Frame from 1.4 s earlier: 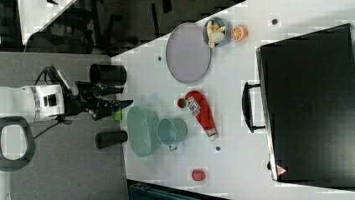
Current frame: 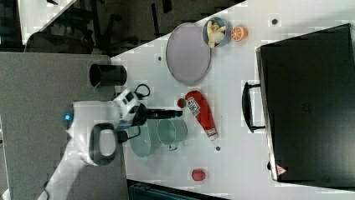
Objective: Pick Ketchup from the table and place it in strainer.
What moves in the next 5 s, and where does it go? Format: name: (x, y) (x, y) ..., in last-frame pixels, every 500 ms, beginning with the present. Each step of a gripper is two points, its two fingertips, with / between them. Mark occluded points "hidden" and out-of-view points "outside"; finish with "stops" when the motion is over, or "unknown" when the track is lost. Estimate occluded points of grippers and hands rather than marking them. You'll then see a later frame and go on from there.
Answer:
red ketchup bottle: (201, 113) (201, 113) (201, 113) (195, 112) (188, 111) (154, 105) (138, 110) (133, 119) (127, 128) (132, 130) (139, 131)
black robot gripper: (183, 113)/(179, 114) (194, 113)/(190, 113) (205, 113)/(199, 113) (201, 114)/(196, 113) (197, 115)/(192, 114) (165, 110)/(161, 110) (149, 115)/(145, 116) (141, 125)/(138, 125) (134, 134)/(131, 133) (133, 130)/(131, 131) (135, 125)/(131, 127)

